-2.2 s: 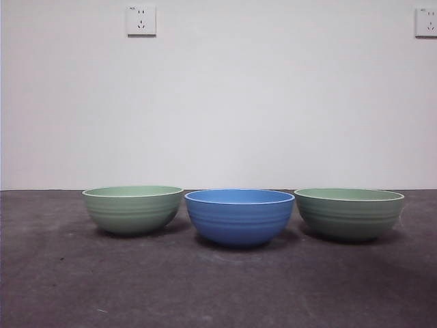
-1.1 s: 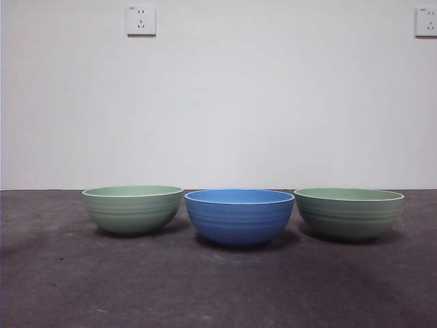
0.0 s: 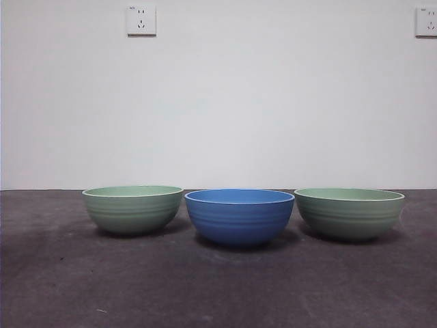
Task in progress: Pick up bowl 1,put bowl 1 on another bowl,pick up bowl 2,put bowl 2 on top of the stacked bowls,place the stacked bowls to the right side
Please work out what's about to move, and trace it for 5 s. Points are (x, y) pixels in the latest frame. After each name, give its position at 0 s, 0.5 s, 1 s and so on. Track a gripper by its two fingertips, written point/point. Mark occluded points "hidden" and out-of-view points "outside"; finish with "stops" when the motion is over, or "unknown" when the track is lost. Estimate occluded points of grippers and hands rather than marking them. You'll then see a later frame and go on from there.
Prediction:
green bowl: (349, 215) (349, 215) (349, 215) (349, 215) (349, 215) (348, 214) (343, 178) (302, 172) (241, 198) (238, 204) (236, 205)
left gripper: outside outside outside outside outside outside outside outside outside (4, 89)/(37, 47) (37, 147)/(87, 118)
right gripper: outside outside (420, 20)/(436, 48) (384, 94)/(436, 116) (370, 162)/(431, 181) (381, 194)/(409, 204) (385, 168)/(393, 172) (343, 160)/(350, 163) (281, 180)/(288, 182) (271, 160)/(290, 164) outside

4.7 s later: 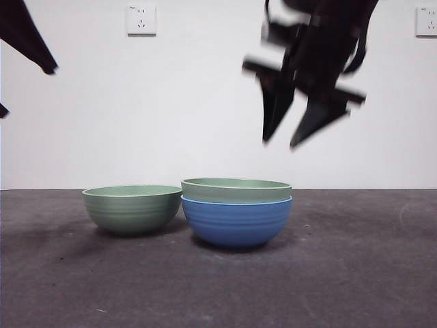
green bowl: (133, 210) (133, 210) (133, 210) (128, 208) (180, 144) (226, 153) (237, 187) (237, 192) stops
left gripper: (7, 114)/(54, 71) (56, 167)/(107, 147) (71, 198)/(110, 188) (82, 202)/(93, 200) (136, 139)/(142, 136) (181, 146)/(188, 143) (191, 169)/(206, 165) (179, 123)/(203, 115) (152, 53)/(178, 39) outside outside
right gripper: (265, 143)/(292, 148) outside outside outside outside outside outside (341, 0)/(404, 3) (295, 76)/(356, 101) (263, 184)/(315, 204) (269, 189)/(297, 204)

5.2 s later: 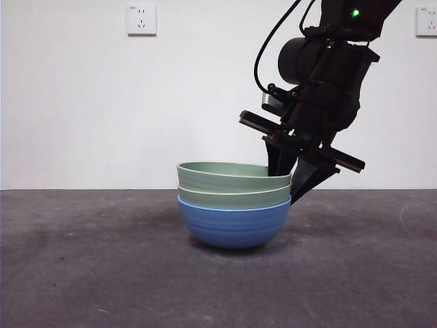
green bowl: (234, 206) (289, 160) (337, 188) (337, 198) stops
green bowl: (234, 191) (289, 146) (337, 175) (337, 186) stops
blue bowl: (234, 219) (289, 172) (337, 199) (338, 208) stops
right gripper: (272, 191)/(290, 204) (323, 146)/(340, 156) (371, 176)/(387, 185) (372, 189)/(388, 200) (377, 176)/(402, 192) (406, 52)/(436, 66) outside outside outside outside outside

